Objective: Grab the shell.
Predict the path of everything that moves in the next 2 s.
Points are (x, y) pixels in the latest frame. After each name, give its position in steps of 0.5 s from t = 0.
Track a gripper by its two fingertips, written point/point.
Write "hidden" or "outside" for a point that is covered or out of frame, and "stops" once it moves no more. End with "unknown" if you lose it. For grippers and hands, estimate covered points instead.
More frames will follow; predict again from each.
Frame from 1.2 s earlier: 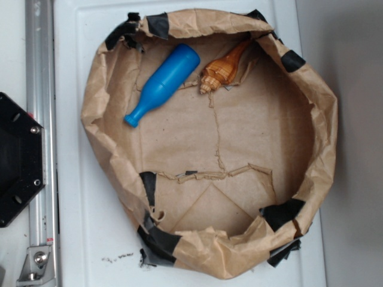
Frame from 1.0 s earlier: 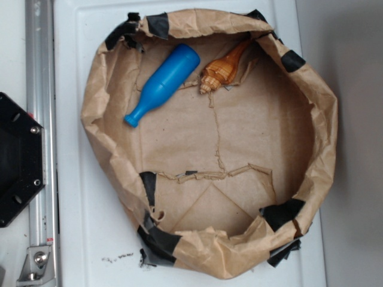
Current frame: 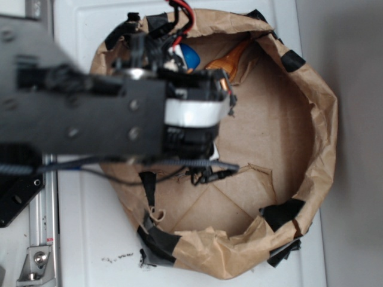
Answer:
black robot gripper: (198, 173)/(196, 105) (220, 138)/(211, 63) (234, 117)/(217, 42) (235, 102)/(221, 46) (232, 90)/(223, 54)

